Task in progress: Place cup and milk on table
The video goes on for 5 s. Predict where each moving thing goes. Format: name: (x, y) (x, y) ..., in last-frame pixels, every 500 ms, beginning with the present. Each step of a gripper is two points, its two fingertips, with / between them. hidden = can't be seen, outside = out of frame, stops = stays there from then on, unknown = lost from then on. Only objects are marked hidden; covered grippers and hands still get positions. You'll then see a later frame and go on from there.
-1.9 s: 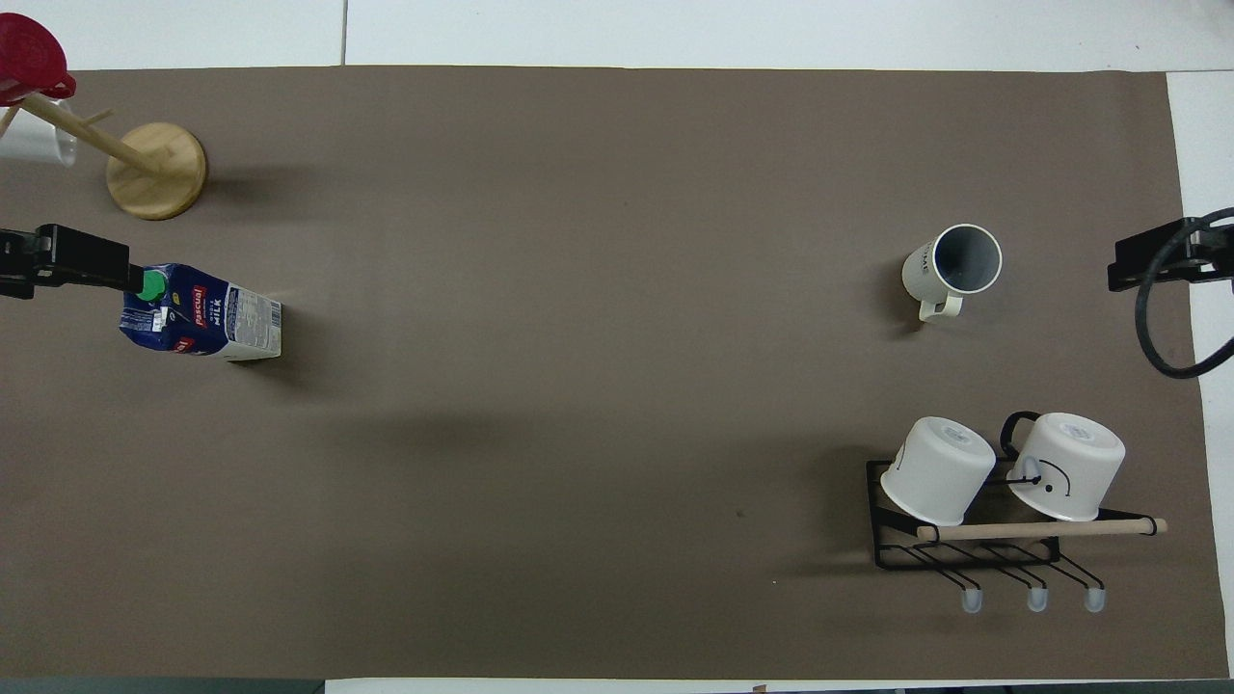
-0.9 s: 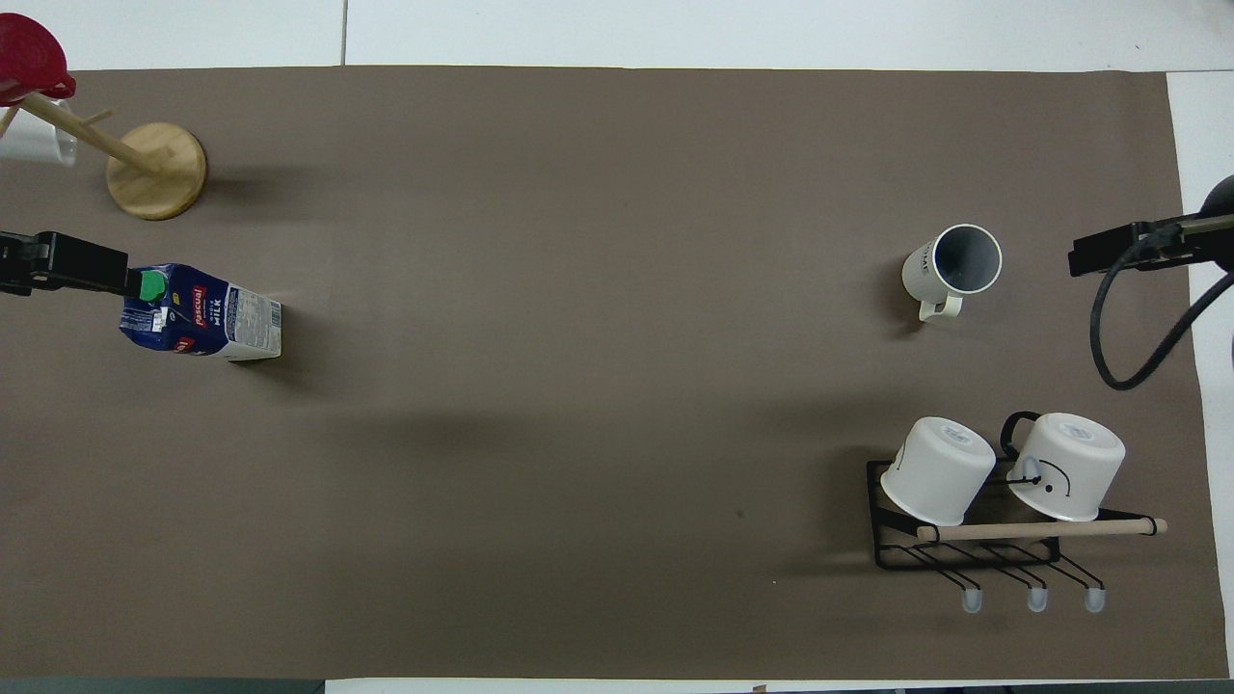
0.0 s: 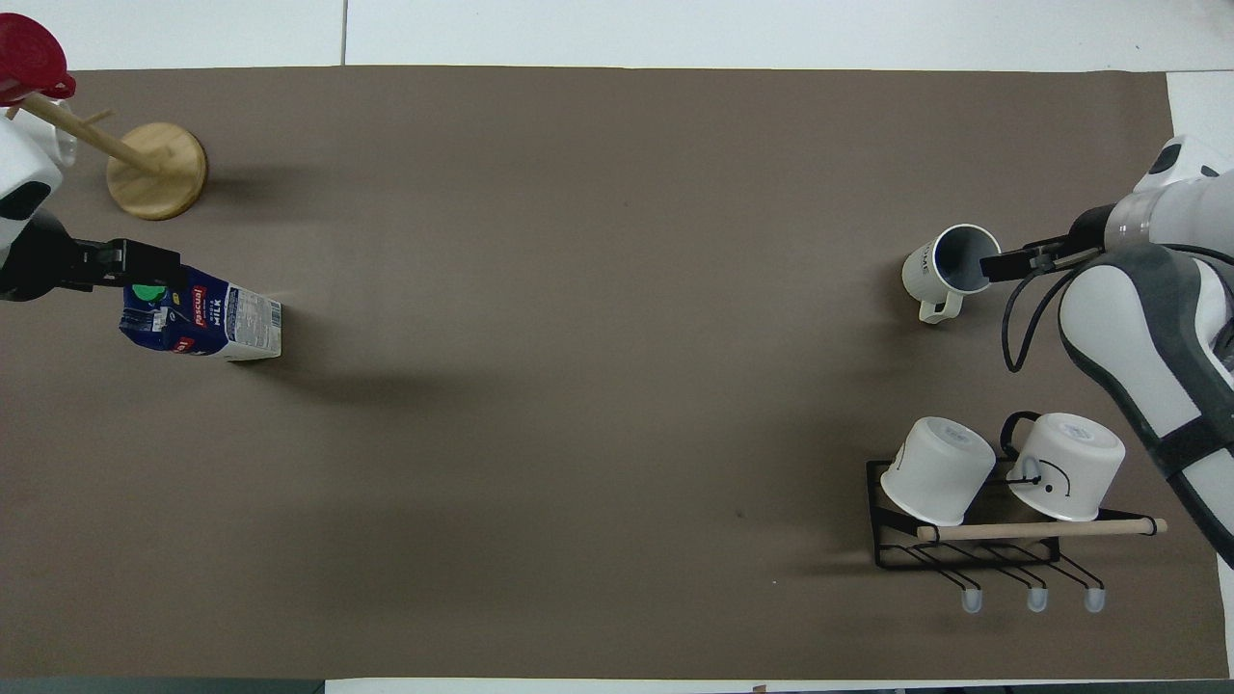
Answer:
blue milk carton: (201, 314) (201, 314) (201, 314) (201, 314) (202, 313) (174, 298) (166, 289) (172, 278) (316, 278) (470, 283) (557, 287)
white mug with grey interior: (953, 268) (953, 268) (950, 269) (915, 233) (771, 249) (676, 284) (665, 297) stops
robot's left gripper: (176, 276)/(86, 279) (184, 283)/(100, 290) (199, 292)/(119, 300) (201, 293)/(121, 301) (187, 296)/(147, 301) (162, 283)/(126, 286) (138, 274)/(99, 276) (152, 262)/(111, 263) (276, 245)/(237, 248) (470, 268)/(433, 273) (564, 275)/(529, 279)
robot's right gripper: (1054, 248)/(985, 267) (1021, 252)/(961, 268) (988, 256)/(981, 258) (972, 217)/(969, 218) (800, 242)/(797, 242) (707, 283)/(704, 283) (698, 289)/(695, 289) (714, 289)/(682, 291) (875, 253)/(786, 245) (1057, 289)/(955, 279) (1205, 341)/(1097, 327)

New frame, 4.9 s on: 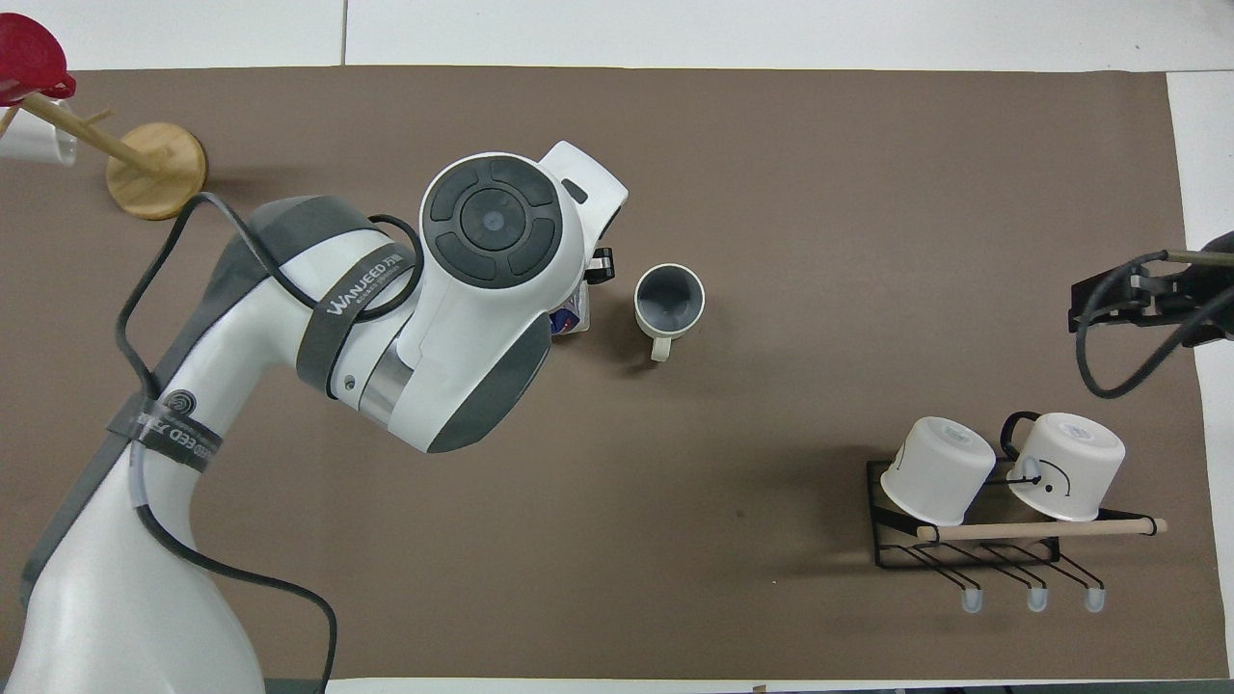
blue milk carton: (553, 287) (577, 287) stops
robot's left gripper: (559, 273)/(523, 278) (587, 273)/(552, 279) (594, 279)/(559, 285) (593, 284)/(559, 290) (618, 276)/(537, 289) (553, 257)/(461, 278) (317, 250)/(225, 266) (159, 263)/(60, 279) (80, 255)/outside (98, 273)/outside (99, 274)/outside
robot's right gripper: (1182, 334)/(1075, 321) outside/(1164, 323) outside/(1145, 304) outside/(1136, 301) (1224, 297)/(1107, 300) (1224, 299)/(1108, 302) (1223, 300)/(1107, 302) (1223, 300)/(1107, 302) (1222, 300)/(1107, 302) (1219, 287)/(1104, 290) (1216, 272)/(1101, 275)

